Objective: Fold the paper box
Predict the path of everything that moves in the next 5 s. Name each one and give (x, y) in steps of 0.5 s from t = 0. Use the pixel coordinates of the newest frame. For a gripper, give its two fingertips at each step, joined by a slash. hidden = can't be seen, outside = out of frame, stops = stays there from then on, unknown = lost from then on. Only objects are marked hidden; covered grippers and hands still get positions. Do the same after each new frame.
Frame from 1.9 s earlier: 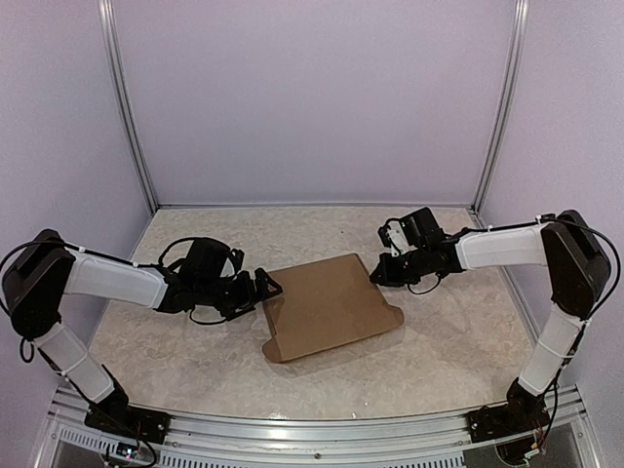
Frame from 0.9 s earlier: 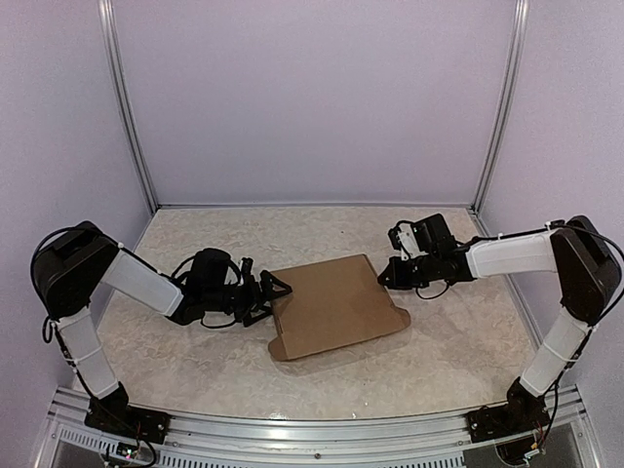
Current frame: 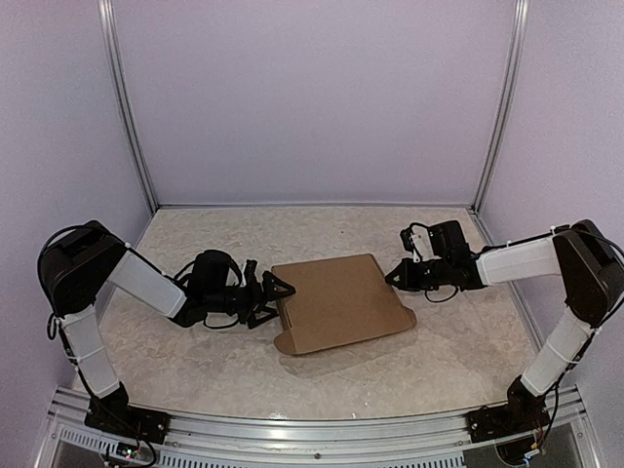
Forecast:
brown cardboard box: (340, 306) (341, 303) (342, 304) (342, 304) (336, 299) (317, 281) (289, 275) (281, 282) (276, 291) (270, 294) (269, 300)
robot's left gripper: (276, 312)/(293, 290) (287, 302)/(296, 278) (291, 299)/(295, 276) (292, 298)/(295, 280) (284, 297)/(285, 278) (261, 281)/(256, 260) (227, 274)/(216, 251) (217, 275)/(205, 253) (210, 280)/(196, 257) (204, 283)/(190, 262) (203, 285)/(190, 266)
robot's right gripper: (389, 281)/(390, 281) (391, 281)/(391, 281) (394, 282)/(394, 282) (394, 283)/(398, 284) (397, 274)/(414, 275) (395, 251)/(420, 236) (401, 280)/(416, 226) (393, 303)/(407, 241) (379, 308)/(392, 257) (357, 317)/(364, 276) (353, 318)/(357, 280)

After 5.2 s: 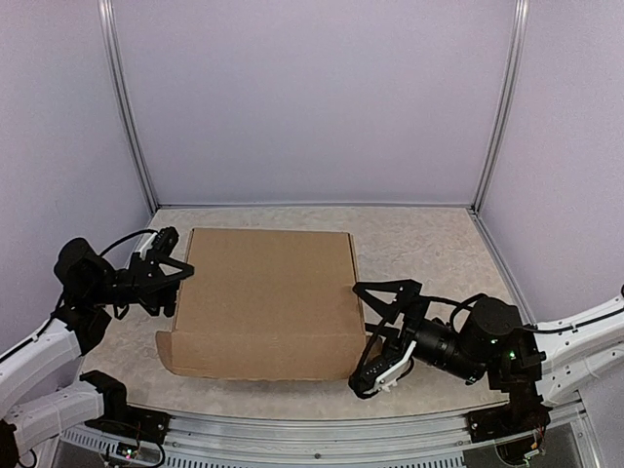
brown cardboard box: (269, 302) (270, 310) (271, 312) (272, 312) (270, 310) (271, 309) (274, 307) (281, 297) (294, 286) (304, 298) (312, 312)
robot's left gripper: (204, 290)/(191, 271) (204, 296)/(193, 277) (205, 299)/(195, 280) (205, 298)/(195, 278) (204, 297)/(193, 278) (205, 297)/(195, 277) (206, 297)/(196, 277) (203, 299)/(196, 270) (175, 274)/(186, 258) (179, 264)/(193, 262) (209, 278)/(232, 289)
robot's right gripper: (351, 327)/(356, 288) (352, 340)/(358, 301) (361, 345)/(370, 304) (358, 353)/(366, 312) (339, 357)/(348, 318) (331, 350)/(340, 317) (335, 344)/(341, 322) (345, 339)/(350, 315) (360, 313)/(363, 277) (364, 311)/(369, 281) (368, 335)/(370, 310)

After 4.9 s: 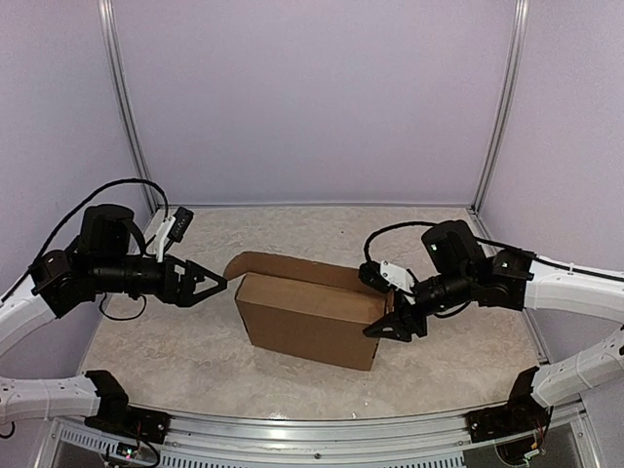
brown cardboard box: (310, 314) (320, 304) (313, 312) (303, 305) (301, 293) (299, 280) (300, 265) (299, 258) (299, 257) (302, 265) (309, 280)
robot's left gripper: (204, 275)/(225, 283) (219, 286)/(239, 304) (229, 279)/(233, 309) (232, 293)/(226, 320) (234, 295)/(228, 315) (230, 274)/(225, 294) (232, 261)/(229, 280) (232, 258)/(228, 276) (232, 257)/(226, 277) (230, 257)/(225, 277) (218, 248)/(223, 271)
robot's right gripper: (366, 331)/(369, 305) (381, 325)/(381, 301) (390, 329)/(381, 306) (383, 319)/(371, 298) (385, 320)/(373, 295) (395, 324)/(384, 284) (385, 301)/(380, 265) (386, 298)/(376, 260) (384, 283)/(374, 257) (382, 281)/(373, 258) (380, 289)/(379, 264)

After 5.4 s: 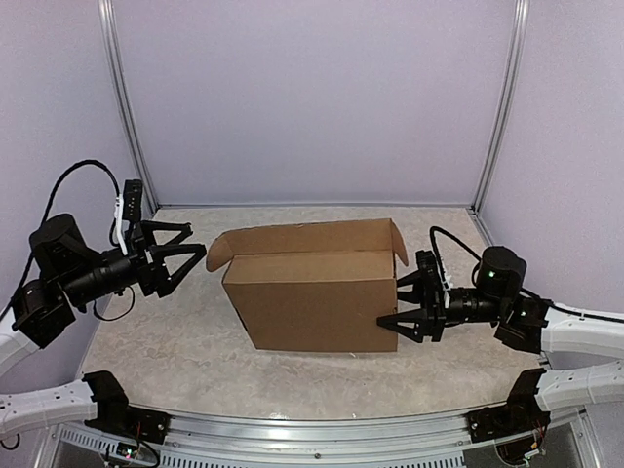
brown cardboard box: (314, 292) (303, 299) (300, 303) (299, 302) (299, 301) (299, 299) (301, 300) (304, 301) (308, 302) (313, 298) (313, 298)
robot's left gripper: (190, 228)/(205, 248) (207, 241)/(224, 252) (207, 263)/(221, 270) (214, 272)/(217, 274) (220, 271)/(221, 271) (225, 266)/(225, 266) (228, 266)/(229, 266) (234, 266)/(234, 266) (241, 266)/(242, 266) stops
robot's right gripper: (379, 318)/(380, 291) (362, 323)/(364, 296) (357, 327)/(359, 301) (356, 327)/(359, 300) (355, 327)/(359, 301) (351, 328)/(357, 302) (352, 328)/(358, 302) (353, 329)/(360, 305) (356, 331)/(364, 307) (360, 321)/(377, 293) (371, 304)/(393, 269)

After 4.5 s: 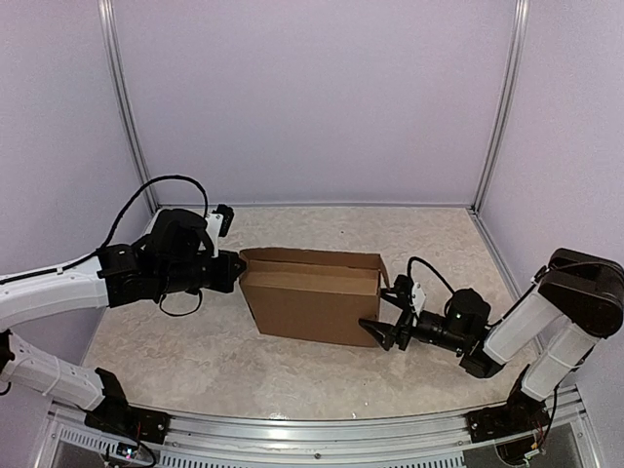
brown cardboard box: (313, 297) (313, 298) (318, 295) (318, 291) (319, 289) (319, 289) (320, 288) (323, 289) (330, 289) stops
robot's left gripper: (244, 267)/(244, 267) (245, 266)/(245, 266) (251, 264)/(252, 264) (251, 265)/(252, 265) (250, 265)/(251, 265) (250, 265)/(251, 265) (252, 264)/(252, 264) (257, 263)/(257, 263) (265, 264)/(265, 264) stops
robot's right gripper: (360, 321)/(378, 291) (372, 301)/(395, 267) (386, 290)/(407, 264) (410, 271)/(428, 260) (395, 250)/(411, 245) (389, 258)/(400, 253) (390, 256)/(391, 256) (394, 260)/(395, 260) (401, 260)/(401, 260) (401, 256)/(401, 256) (401, 253)/(401, 253)

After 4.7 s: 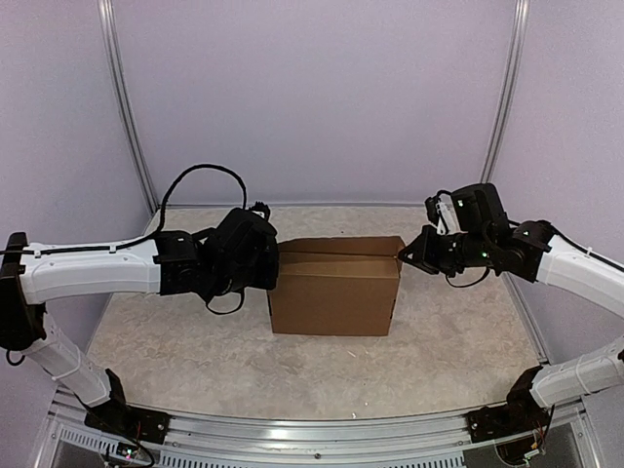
robot's right gripper: (400, 255)/(401, 255) (401, 252)/(401, 252) (406, 257)/(406, 257) (407, 256)/(407, 256) (408, 257)/(408, 257) (412, 260)/(412, 260) (409, 260)/(410, 261) (408, 267)/(409, 267) (404, 276)/(411, 276) (411, 260)/(424, 260) (407, 262)/(415, 262)

